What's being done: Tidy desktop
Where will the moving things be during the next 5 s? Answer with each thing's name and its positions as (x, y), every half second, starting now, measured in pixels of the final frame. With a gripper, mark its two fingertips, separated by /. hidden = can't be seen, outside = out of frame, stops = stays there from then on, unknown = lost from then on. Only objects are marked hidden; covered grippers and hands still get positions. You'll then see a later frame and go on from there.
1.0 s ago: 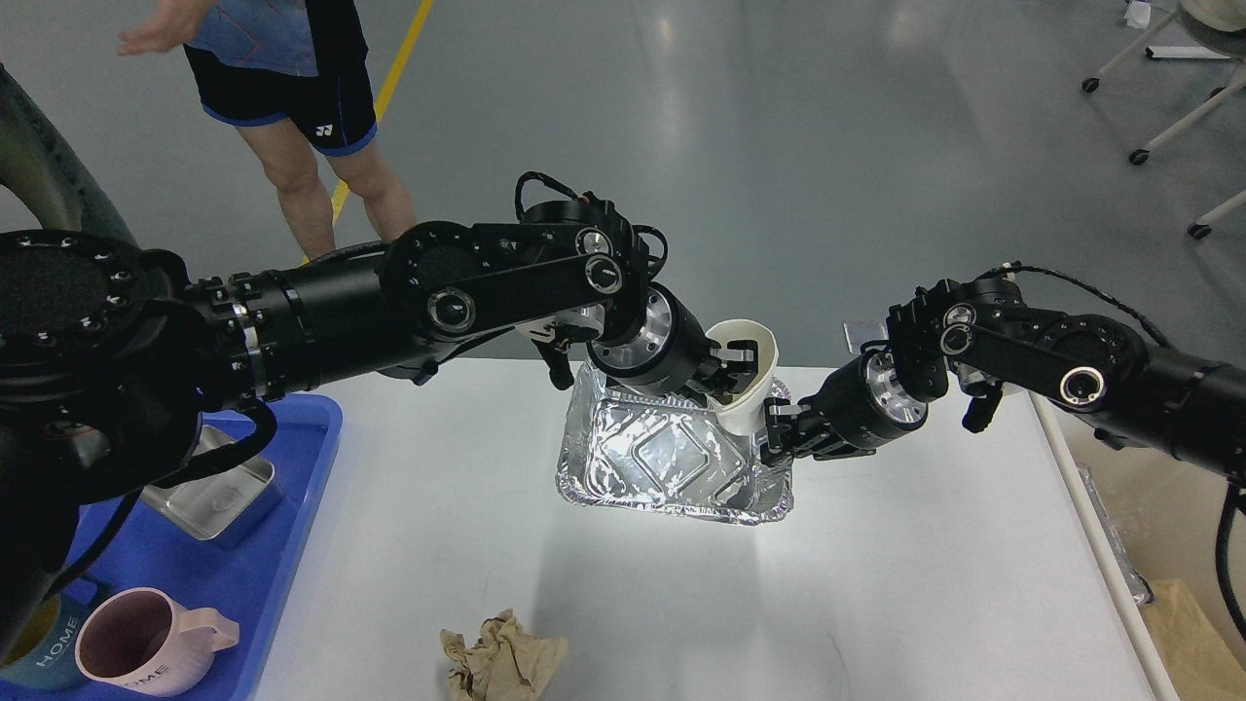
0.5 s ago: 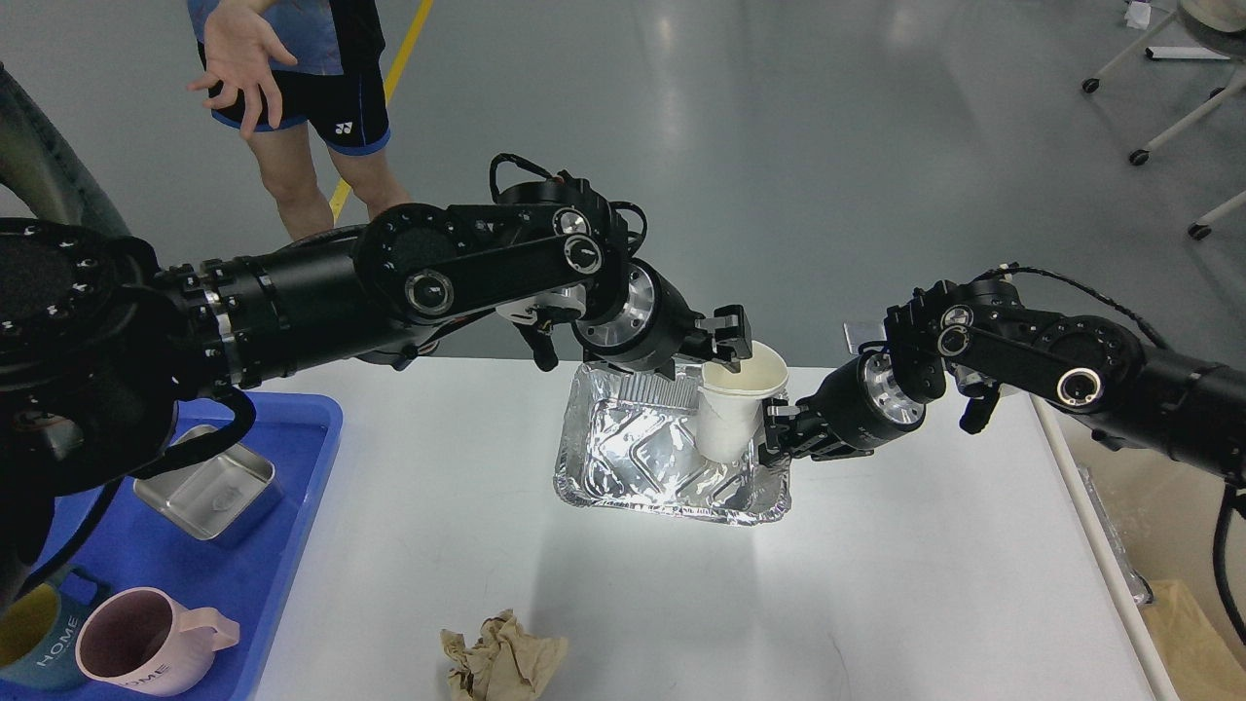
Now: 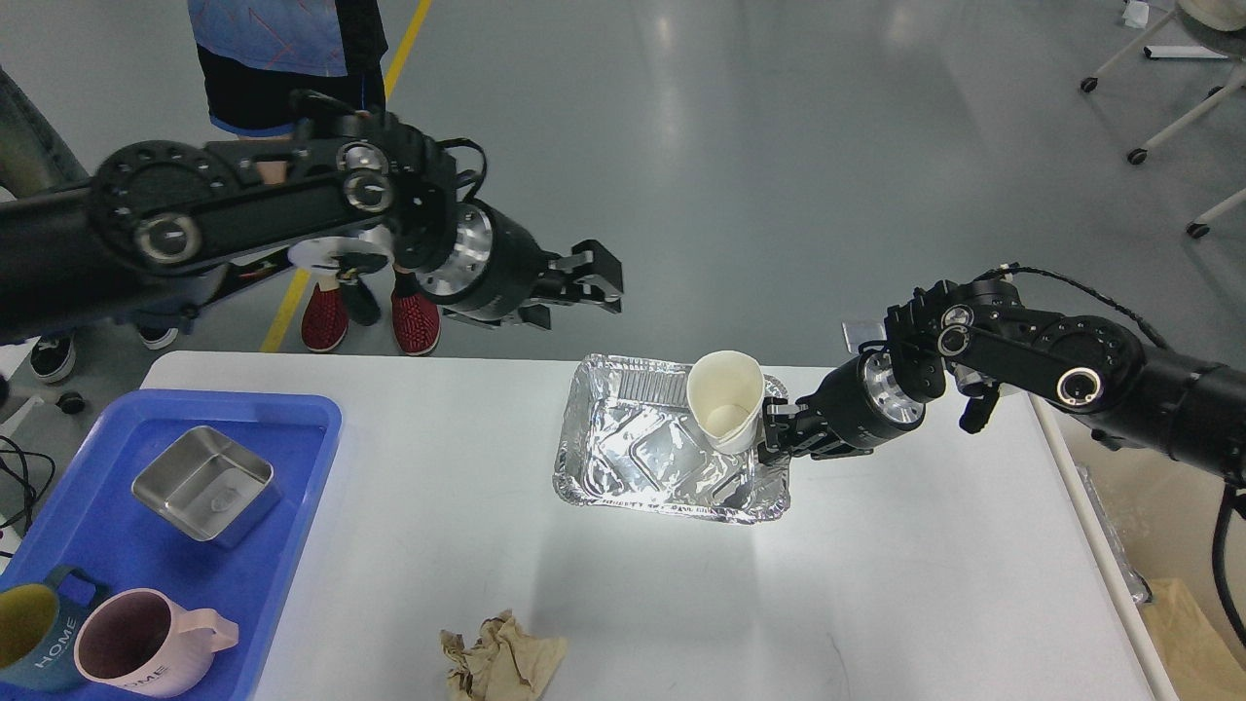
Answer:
white paper cup: (726, 401) (724, 442) (721, 479) (728, 490) (730, 494) (728, 495) (726, 491) (728, 492) (723, 489) (722, 490) (713, 481)
crumpled brown paper: (502, 660) (502, 660) (502, 660) (502, 660) (502, 660) (511, 667) (510, 691) (429, 644) (284, 452) (290, 370) (529, 413)
robot's left gripper: (582, 302)/(519, 319) (354, 337)/(294, 368) (298, 398)/(238, 434) (437, 568)/(381, 601) (502, 620)/(448, 652) (509, 650)/(456, 684) (485, 697)/(484, 698) (430, 623)/(430, 623) (271, 393)/(271, 393) (272, 322)/(271, 322) (567, 370)/(565, 371)

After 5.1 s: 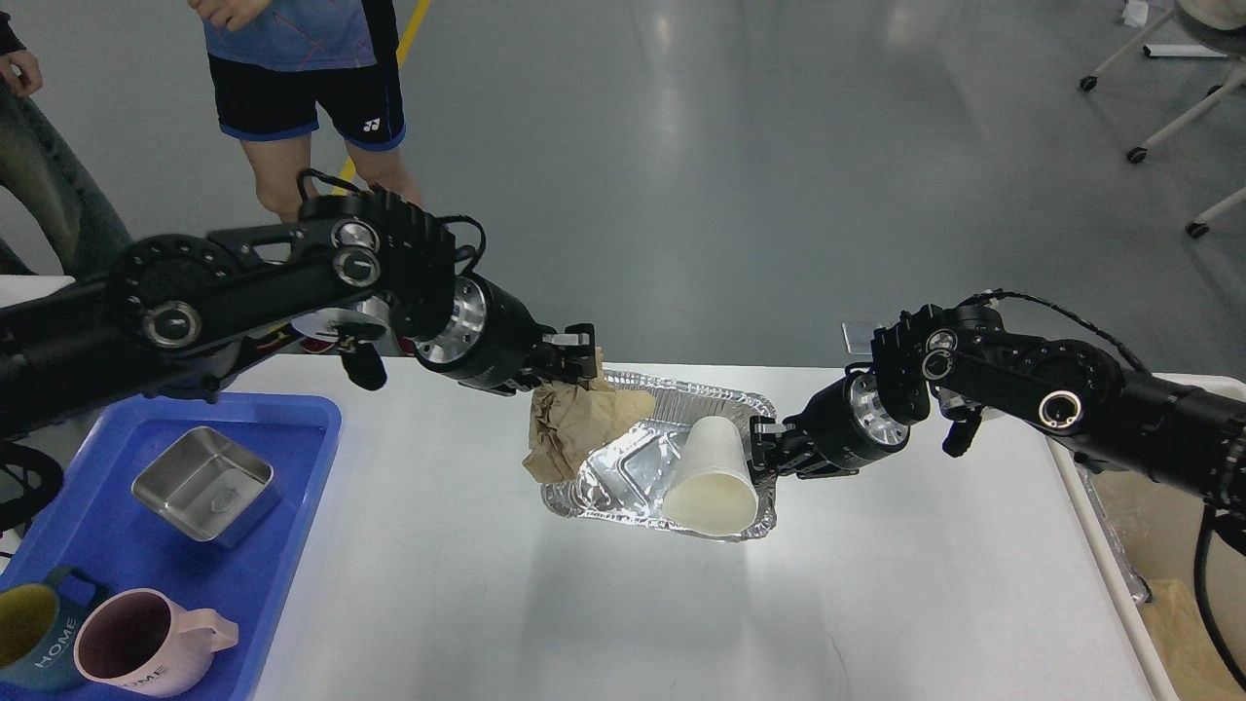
aluminum foil tray: (658, 454) (658, 456) (658, 457) (658, 452) (662, 448) (849, 415) (1036, 382) (1204, 385) (1233, 449) (1171, 544) (1149, 569)
white paper cup: (711, 479) (714, 481) (714, 483) (714, 483) (718, 481) (897, 458) (1075, 435) (1230, 445) (1232, 497) hidden hidden
crumpled brown paper: (580, 425) (620, 442) (635, 454) (635, 452) (640, 448) (831, 408) (1022, 369) (1200, 371) (1217, 430) hidden hidden
robot's left gripper: (584, 382)/(581, 382) (625, 395)/(579, 408) (636, 379)/(580, 401) (543, 253)/(542, 321) (327, 232)/(389, 298) (273, 265)/(342, 319) (326, 269)/(390, 325) (329, 274)/(391, 330) (349, 288)/(405, 347) (350, 287)/(407, 345) (347, 278)/(406, 334)
robot's right gripper: (743, 471)/(743, 471) (741, 471)/(741, 471) (742, 473)/(742, 473) (742, 471)/(742, 471) (744, 470)/(744, 470) (753, 462)/(753, 462) (997, 392)/(997, 392) outside outside outside (1236, 360)/(1224, 439)

